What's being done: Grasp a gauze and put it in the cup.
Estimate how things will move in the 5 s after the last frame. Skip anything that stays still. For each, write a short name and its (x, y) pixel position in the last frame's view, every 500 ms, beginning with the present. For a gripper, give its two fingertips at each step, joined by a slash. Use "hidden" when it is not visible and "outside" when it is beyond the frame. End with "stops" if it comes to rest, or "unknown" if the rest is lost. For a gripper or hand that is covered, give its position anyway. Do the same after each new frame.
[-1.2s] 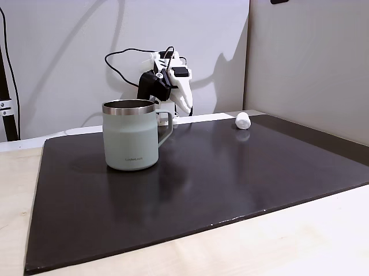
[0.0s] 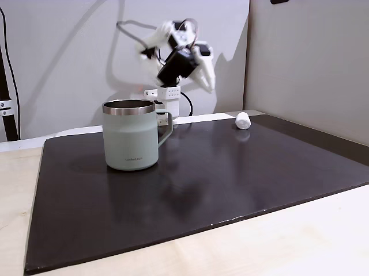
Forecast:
white gauze roll: (243, 121) (243, 121) (243, 121) (243, 121) (242, 121) (239, 116) (237, 97) (235, 78) (195, 66) (130, 59) (112, 70)
white robot gripper: (210, 93)/(213, 89) (226, 95)/(242, 95) (229, 109)/(255, 110) (230, 121)/(256, 122) (232, 124)/(254, 126) (233, 121)/(247, 121) (231, 102)/(245, 103) (229, 84)/(242, 85) (192, 72)/(202, 74) (132, 66)/(137, 67) (116, 75)/(118, 78)

